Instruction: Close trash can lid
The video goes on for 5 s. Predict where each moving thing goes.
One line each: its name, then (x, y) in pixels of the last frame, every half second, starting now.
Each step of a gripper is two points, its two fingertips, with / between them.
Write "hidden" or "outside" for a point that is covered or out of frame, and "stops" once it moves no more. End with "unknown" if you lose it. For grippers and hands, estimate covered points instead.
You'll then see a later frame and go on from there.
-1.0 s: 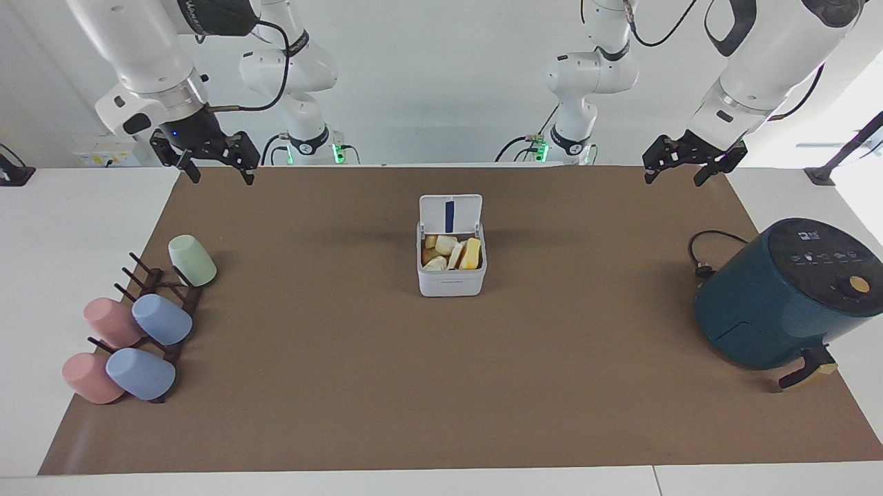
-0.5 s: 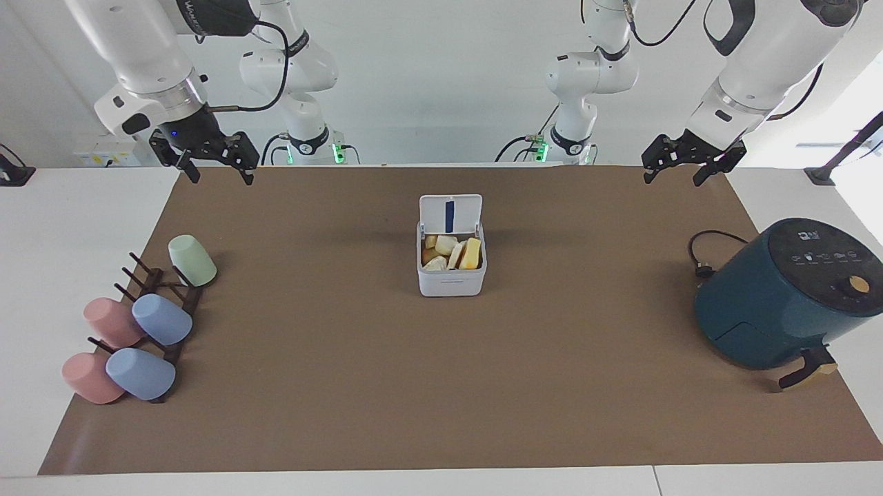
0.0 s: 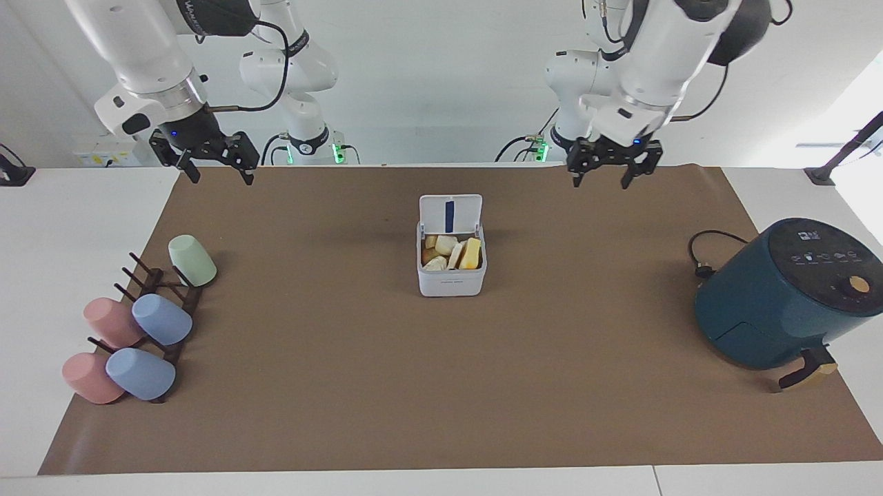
white trash can lid: (450, 215) (450, 215) (450, 217) (450, 223) (451, 232) (451, 240) stops
robot's left gripper: (578, 184)/(623, 186) (484, 176)/(490, 176) (466, 191)/(467, 191) (468, 210)/(468, 210) (466, 232)/(467, 232) (466, 252)/(467, 252) (467, 261)/(467, 261) (464, 264)/(464, 264) (458, 266)/(459, 266) (456, 265)/(456, 265) (504, 244)/(519, 242)

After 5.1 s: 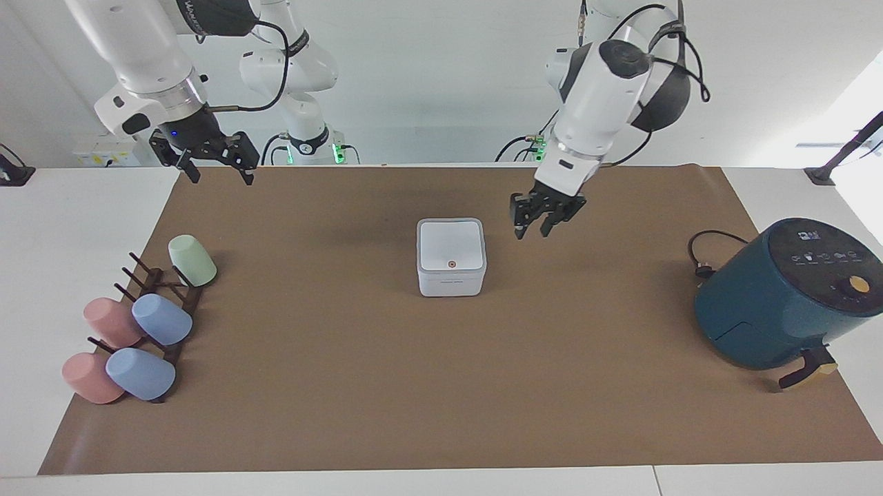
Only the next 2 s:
robot's left gripper: (519, 237)/(541, 235) (648, 196)/(689, 196) (674, 162)/(720, 161) (661, 170)/(707, 170) (664, 168)/(710, 169)

